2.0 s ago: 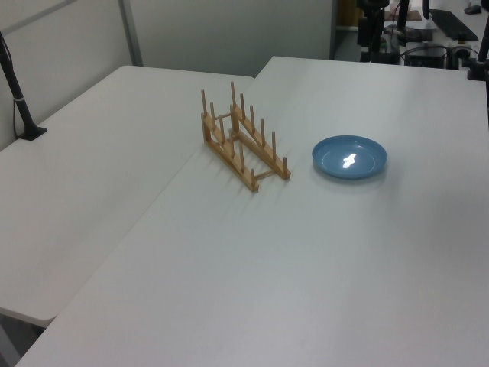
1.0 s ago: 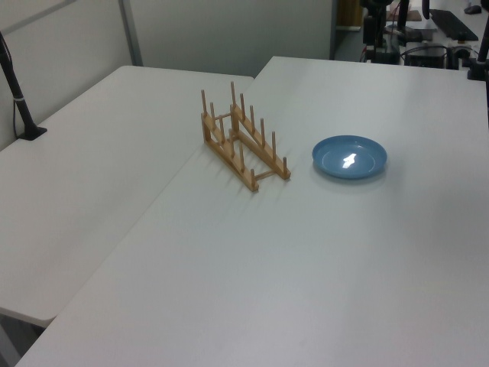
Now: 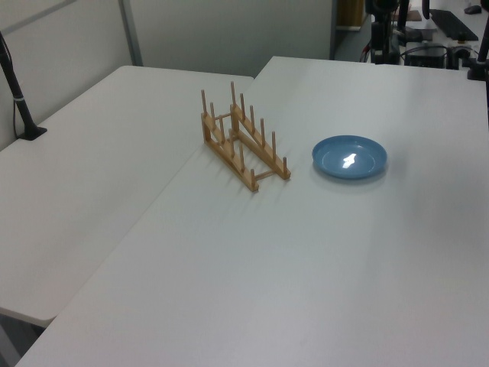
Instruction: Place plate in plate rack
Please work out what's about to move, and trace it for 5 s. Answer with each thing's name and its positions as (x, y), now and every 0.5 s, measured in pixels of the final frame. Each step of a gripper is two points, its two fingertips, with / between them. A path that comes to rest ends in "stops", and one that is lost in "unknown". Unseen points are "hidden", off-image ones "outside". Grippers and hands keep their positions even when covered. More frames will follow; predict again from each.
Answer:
blue plate: (349, 157) (349, 157) (349, 157) (349, 157) (349, 157) (349, 157) (349, 157) (348, 157) (341, 156) (341, 155) (347, 140)
gripper: (385, 53)/(380, 64) (374, 73)/(368, 85) (366, 91)/(361, 103) (358, 118)/(355, 130) (354, 127)/(351, 137) (351, 132)/(348, 141) (349, 135)/(347, 142) (348, 139)/(347, 144) (346, 140)/(346, 140) (345, 136)/(344, 137) (348, 117)/(348, 117)

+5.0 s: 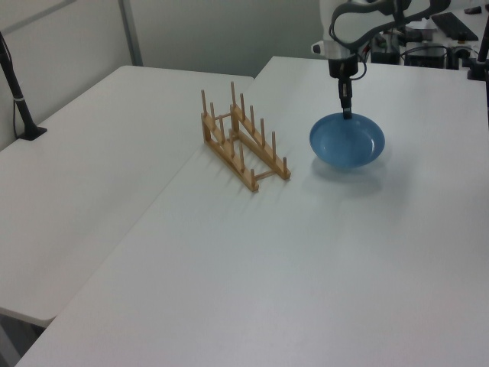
blue plate: (347, 140) (333, 115) (293, 91) (266, 74) (254, 76) (245, 95) (242, 105) (242, 113) (244, 123) (251, 127) (251, 127)
gripper: (348, 117)/(348, 117) (338, 91)/(338, 92) (304, 63)/(304, 64) (276, 43)/(275, 45) (268, 39)/(268, 40) (258, 61)/(258, 62) (256, 70)/(256, 72) (255, 79)/(254, 80) (258, 73)/(254, 89) (261, 72)/(250, 97) (269, 109)/(249, 128)

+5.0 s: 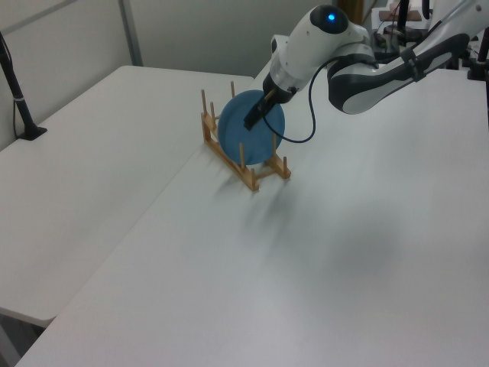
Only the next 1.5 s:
gripper: (269, 109)/(249, 127) (316, 111)/(296, 126) (356, 81)/(344, 97) (367, 77)/(355, 90)

